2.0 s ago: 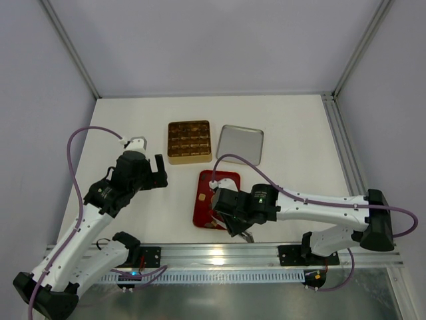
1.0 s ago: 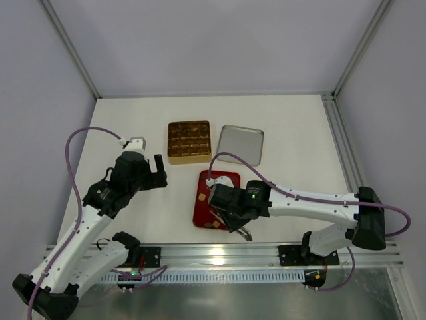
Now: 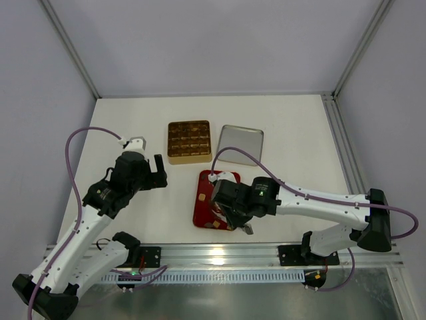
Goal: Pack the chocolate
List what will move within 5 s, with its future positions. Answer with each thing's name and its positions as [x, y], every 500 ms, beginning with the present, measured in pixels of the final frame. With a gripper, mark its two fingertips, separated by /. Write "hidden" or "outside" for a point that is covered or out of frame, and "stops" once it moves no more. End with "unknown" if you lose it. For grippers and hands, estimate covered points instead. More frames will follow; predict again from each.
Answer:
metal tongs: [232, 221] [231, 213] [215, 174] [199, 141] [187, 141] [187, 140] [196, 140] [222, 150] [240, 201] [238, 212] [233, 212]
red chocolate: [214, 207] [213, 200] [199, 161] [185, 128] [174, 131] [174, 139] stops
robot's right gripper: [230, 224]/[235, 221] [229, 215]/[234, 212] [217, 177]/[222, 175] [196, 145]/[201, 143] [187, 147]/[191, 146] [186, 146]/[193, 144] [189, 143]/[196, 141] [224, 156]/[232, 154] [237, 207]/[245, 203] [235, 217]/[243, 213] [230, 214]/[238, 210]

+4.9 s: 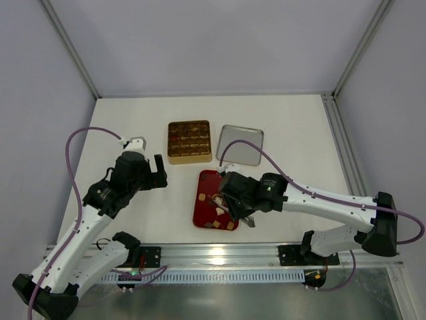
metal tongs: [234, 211] [231, 212] [230, 213] [230, 215] [230, 214] [230, 202] [233, 195] [237, 195] stops
dark chocolate: [211, 202] [211, 202] [211, 202] [211, 202] [211, 202] [212, 191] [217, 184] [221, 185] [222, 184] [222, 183] [222, 180]
robot's right gripper: [231, 215]/[239, 211] [228, 215]/[236, 210] [227, 218]/[235, 213] [227, 218]/[234, 214] [228, 218]/[234, 214] [228, 207]/[234, 203] [230, 198]/[238, 194] [235, 198]/[243, 193] stops

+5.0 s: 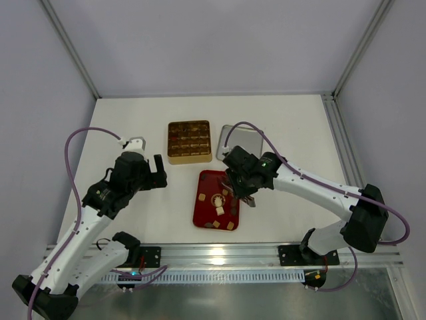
metal tongs: [238, 193] [232, 179] [214, 156] [218, 142] [248, 146] [248, 146] [248, 147] [248, 143] [235, 134] [196, 135] [197, 140]
dark chocolate: [223, 181] [216, 167] [201, 143] [207, 128] [239, 134] [240, 135] [241, 137] [241, 133] [225, 123] [182, 124] [185, 129]
robot's right gripper: [236, 196]/[242, 194] [232, 183]/[237, 181] [208, 157]/[213, 155] [216, 144]/[221, 142] [246, 150]/[255, 149] [246, 150]/[255, 149] [247, 151]/[252, 151] [247, 149]/[252, 149] [238, 136]/[243, 136] [197, 140]/[201, 139] [196, 146]/[200, 145]

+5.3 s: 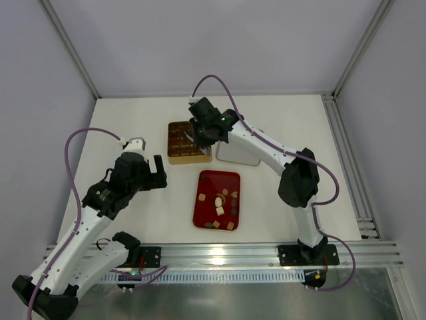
metal tongs: [197, 142] [195, 141] [204, 140] [229, 161] [243, 198] [243, 202] [242, 208] [240, 216] [239, 220] stops
robot's right gripper: [195, 146]/[200, 145] [192, 145]/[201, 143] [197, 142]/[207, 140] [233, 171]/[243, 169] [240, 202]/[248, 199] [240, 205]/[248, 202] [241, 211]/[249, 207] [238, 221]/[246, 217] [237, 225]/[245, 221] [236, 225]/[244, 221] [237, 221]/[243, 219]

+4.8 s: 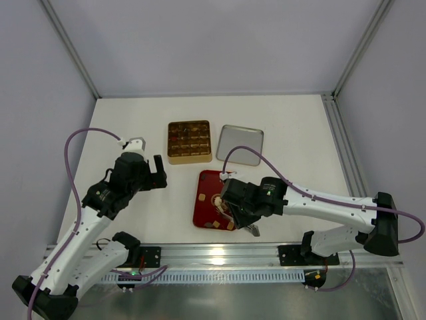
metal tongs: [237, 221] [237, 218] [234, 211] [228, 201] [220, 175] [211, 148] [207, 141] [211, 140] [219, 137] [257, 124] [281, 134]
white square chocolate: [220, 209] [219, 206] [215, 199] [209, 187] [204, 161] [198, 136] [196, 130] [196, 132] [195, 135] stops
robot's right gripper: [237, 224]/[243, 221] [237, 220]/[243, 217] [236, 218]/[242, 216] [227, 204]/[233, 201] [221, 183]/[227, 181] [209, 147]/[214, 146] [204, 146]/[210, 145] [204, 146]/[211, 145] [203, 146]/[212, 144] [257, 129]/[266, 130] [293, 140]/[303, 145]

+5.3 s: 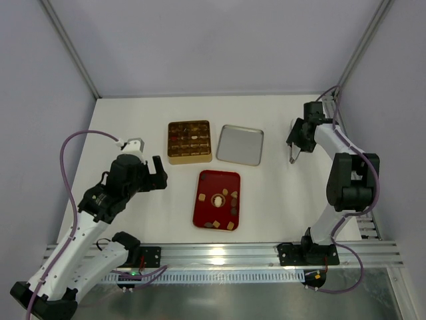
silver tin lid: [240, 145] [240, 145] [240, 145] [240, 145] [240, 145] [241, 144] [242, 143] [245, 140] [251, 140] stops
robot's left gripper: [141, 177]/[166, 175] [141, 177]/[166, 175] [141, 177]/[166, 175] [143, 177]/[167, 175] [165, 155]/[187, 152] [185, 148]/[206, 143] [203, 144]/[222, 140] [218, 141]/[236, 138] [224, 139]/[242, 134] [227, 137]/[243, 132] [235, 142]/[242, 138]
robot's right gripper: [290, 145]/[301, 150] [286, 151]/[299, 157] [283, 155]/[299, 162] [285, 145]/[301, 152] [261, 144]/[269, 146] [261, 145]/[265, 146] [260, 145]/[260, 145] [268, 137]/[268, 137] [274, 136]/[274, 136] [278, 130]/[278, 130] [273, 138]/[273, 138]

